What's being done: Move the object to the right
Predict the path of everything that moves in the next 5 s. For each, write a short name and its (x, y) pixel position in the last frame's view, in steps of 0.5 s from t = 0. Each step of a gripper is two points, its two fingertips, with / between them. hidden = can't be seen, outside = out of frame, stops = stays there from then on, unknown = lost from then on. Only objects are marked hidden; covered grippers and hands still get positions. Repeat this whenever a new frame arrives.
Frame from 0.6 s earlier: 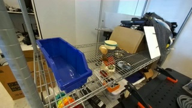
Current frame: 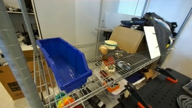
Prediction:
white speckled round toy: (110, 68) (110, 68) (110, 68) (110, 68) (109, 69) (107, 68) (107, 64) (120, 55) (137, 53) (140, 56) (137, 56)
gripper: outside outside/(184, 22) (148, 45)/(131, 42) (124, 59)/(109, 58) (115, 67)/(103, 67) (108, 67)/(103, 67) (106, 63)/(105, 63) (121, 54)/(120, 54) (139, 54)/(138, 53) (142, 57)/(141, 56) (139, 57)/(137, 57)

